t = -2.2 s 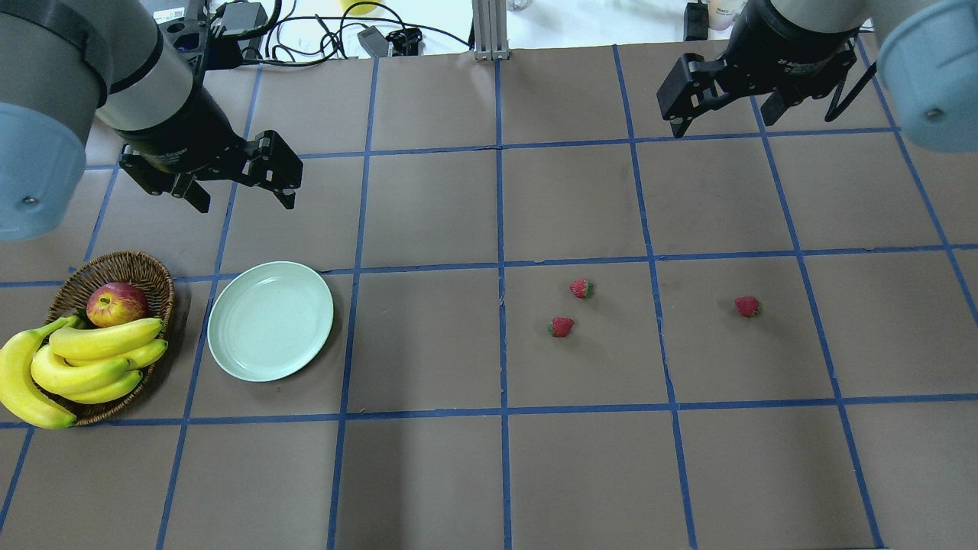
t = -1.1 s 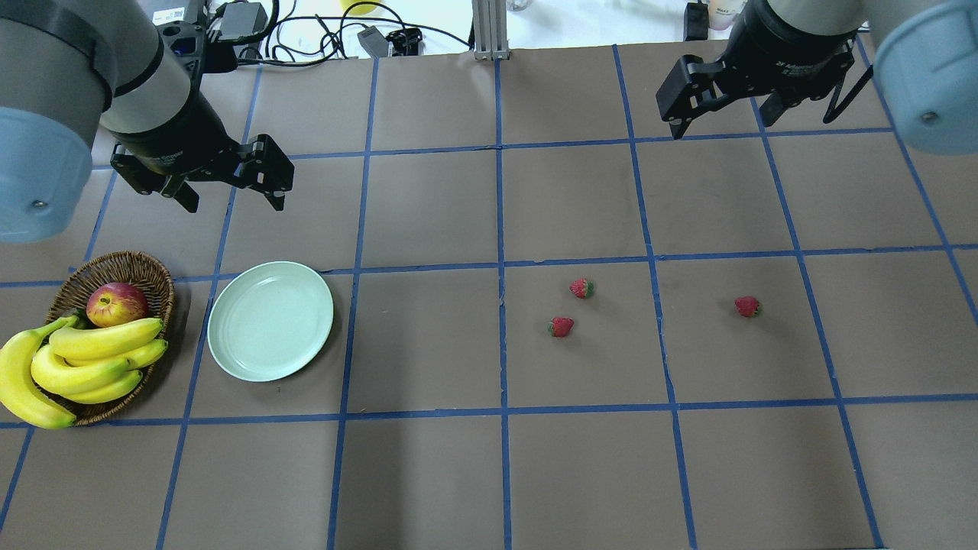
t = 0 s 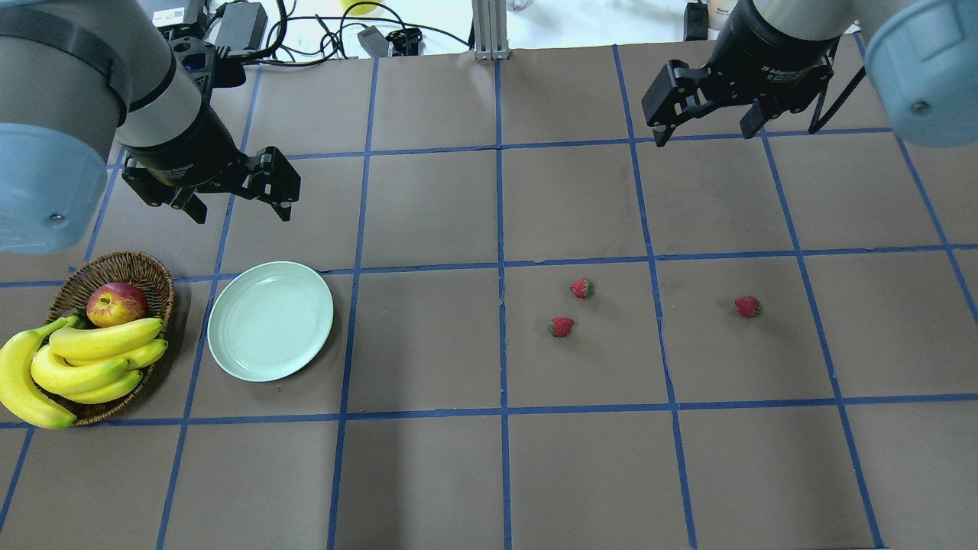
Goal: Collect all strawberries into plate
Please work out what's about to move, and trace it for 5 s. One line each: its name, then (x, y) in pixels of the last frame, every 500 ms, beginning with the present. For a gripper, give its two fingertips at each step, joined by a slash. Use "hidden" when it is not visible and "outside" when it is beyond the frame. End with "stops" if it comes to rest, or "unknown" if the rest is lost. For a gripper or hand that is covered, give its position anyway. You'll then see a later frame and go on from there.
robot's right gripper: (661, 138)/(741, 131) (656, 138)/(736, 132) (661, 138)/(741, 132) (632, 151)/(710, 152) (548, 212)/(612, 224) (546, 283)/(601, 302) (542, 305)/(593, 323) (543, 316)/(586, 330) (552, 318)/(576, 326) (520, 285)/(540, 292) (434, 288)/(453, 295)

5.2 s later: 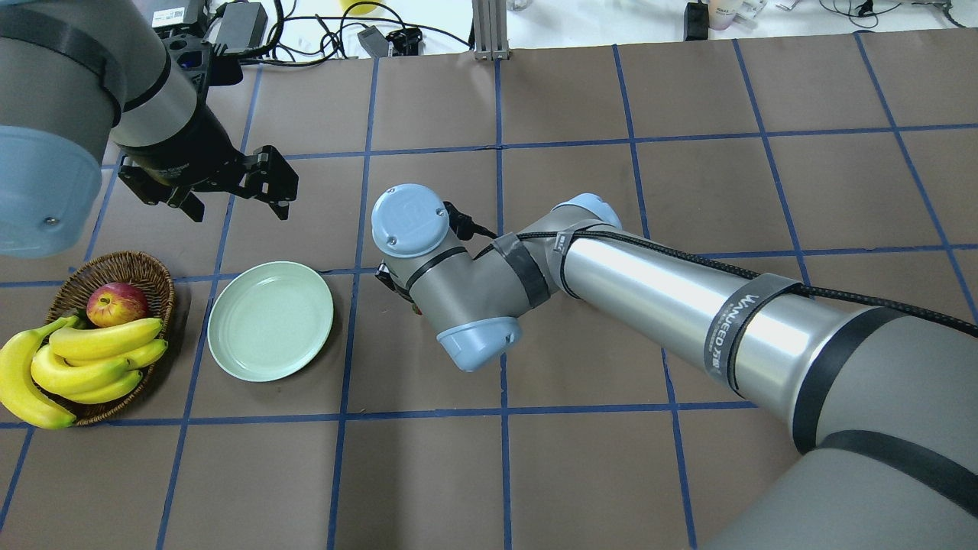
red strawberry: hidden (581, 289) hidden (581, 289) (581, 289) (581, 289) (579, 288) (574, 285) (561, 283) hidden (454, 335)
robot's right gripper: (419, 296)/(437, 303) (406, 298)/(445, 314) (481, 248)/(538, 265) (569, 246)/(626, 251) (570, 283)/(624, 274) (558, 299)/(607, 282) (559, 299)/(601, 281) (570, 295)/(591, 286) (535, 285)/(554, 281) (462, 315)/(482, 314) (449, 332)/(471, 334)

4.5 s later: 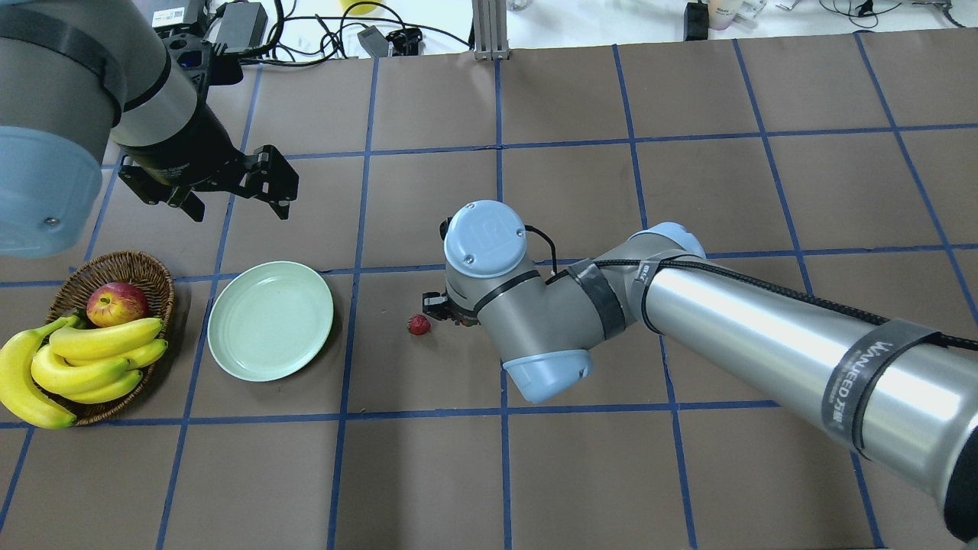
red strawberry: hidden hidden hidden (747, 307) (747, 307) (747, 307) (747, 307) (747, 307) (747, 308) (750, 297) (689, 268)
robot's right gripper: (462, 315)/(482, 315) (448, 332)/(471, 334) (459, 301)/(517, 301) (608, 258)/(666, 256) (700, 281)/(759, 283) (723, 294)/(782, 297) (721, 303)/(776, 306) (728, 302)/(764, 305) (730, 306)/(759, 308) (735, 296)/(759, 298) (672, 262)/(696, 265)

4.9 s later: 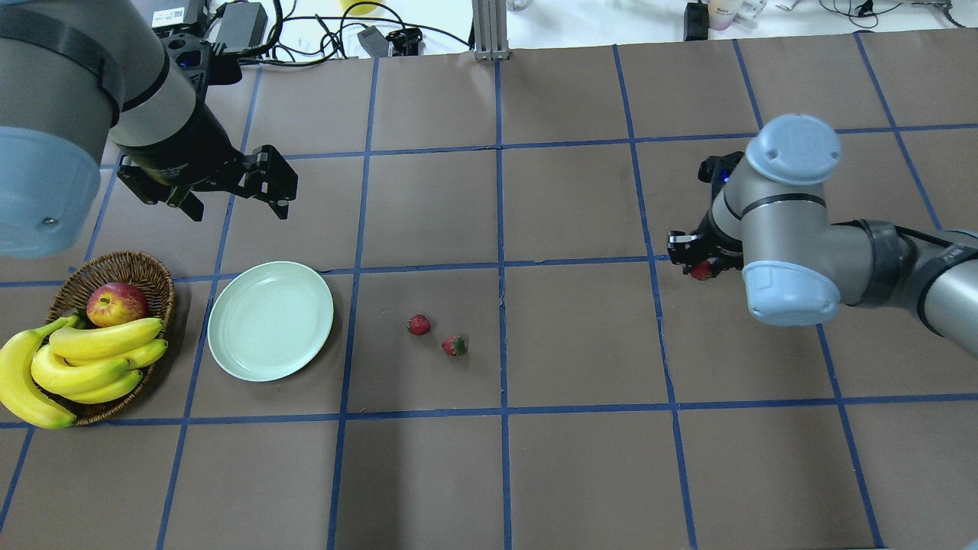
red strawberry: (701, 270) (620, 252) (485, 275) (452, 291) (447, 299) stops
robot's left gripper: (204, 216)/(281, 211) (205, 216)/(282, 212) (205, 216)/(282, 211) (204, 216)/(281, 211) (203, 216)/(281, 211) (204, 216)/(281, 212) (209, 219)/(285, 215) (242, 244)/(312, 238) (307, 282)/(369, 274) (363, 311)/(417, 302) (381, 325)/(432, 315)
robot's right gripper: (689, 268)/(713, 271) (557, 249)/(579, 254) (457, 267)/(479, 273) (442, 294)/(467, 302) (427, 292)/(479, 306) (524, 242)/(584, 250) (640, 143)/(710, 152) (658, 80)/(742, 80) (645, 131)/(724, 120) (664, 147)/(749, 135) (677, 155)/(764, 142)

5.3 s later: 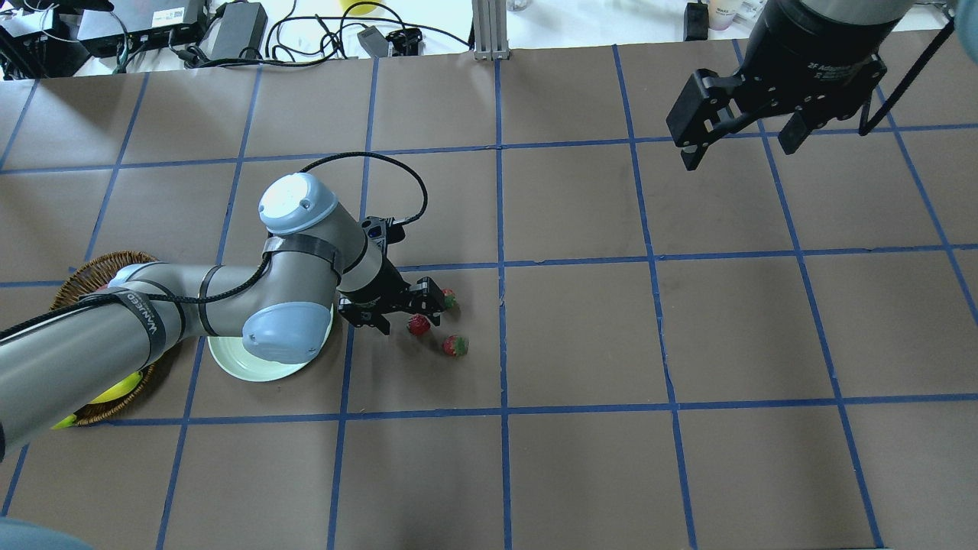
red strawberry: (419, 325) (414, 328) (401, 304) (321, 274) (253, 280) (251, 304) (259, 315) (267, 321) stops
robot's left gripper: (390, 330)/(438, 320) (408, 333)/(428, 329) (391, 298)/(411, 293) (277, 265)/(300, 261) (237, 293)/(260, 289) (235, 314)/(259, 311) (215, 297)/(273, 290) (297, 259)/(353, 247) (387, 272)/(437, 254) (412, 299)/(460, 279) (426, 313)/(463, 296)

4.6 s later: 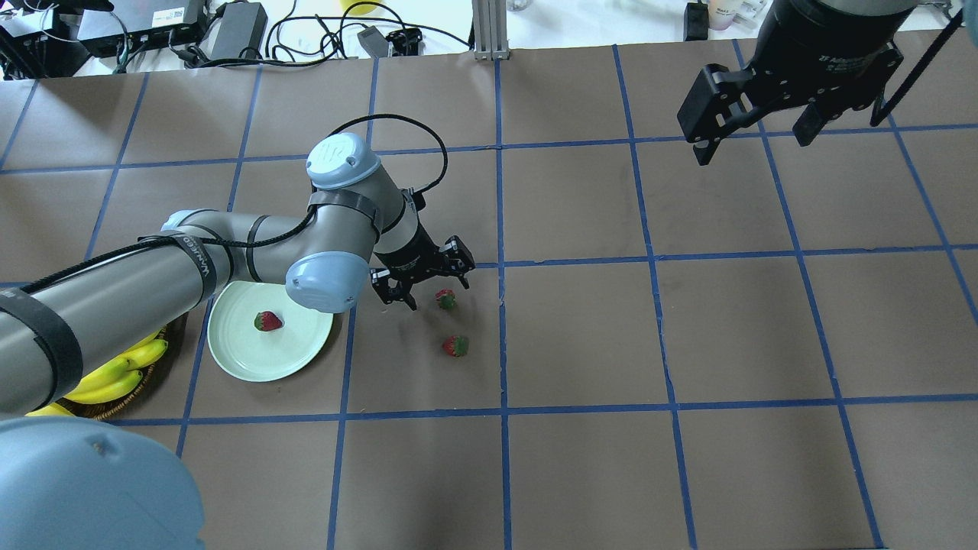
red strawberry: (446, 298) (445, 301) (432, 281) (419, 260) (355, 289) (296, 316) (309, 319) stops
robot's left gripper: (416, 304)/(463, 283) (433, 314)/(459, 302) (435, 293)/(452, 284) (377, 266)/(395, 260) (286, 289)/(307, 285) (260, 321)/(298, 313) (295, 281)/(351, 269) (399, 307)/(453, 285) (431, 348)/(475, 315) (442, 358)/(471, 335) (449, 353)/(464, 340)

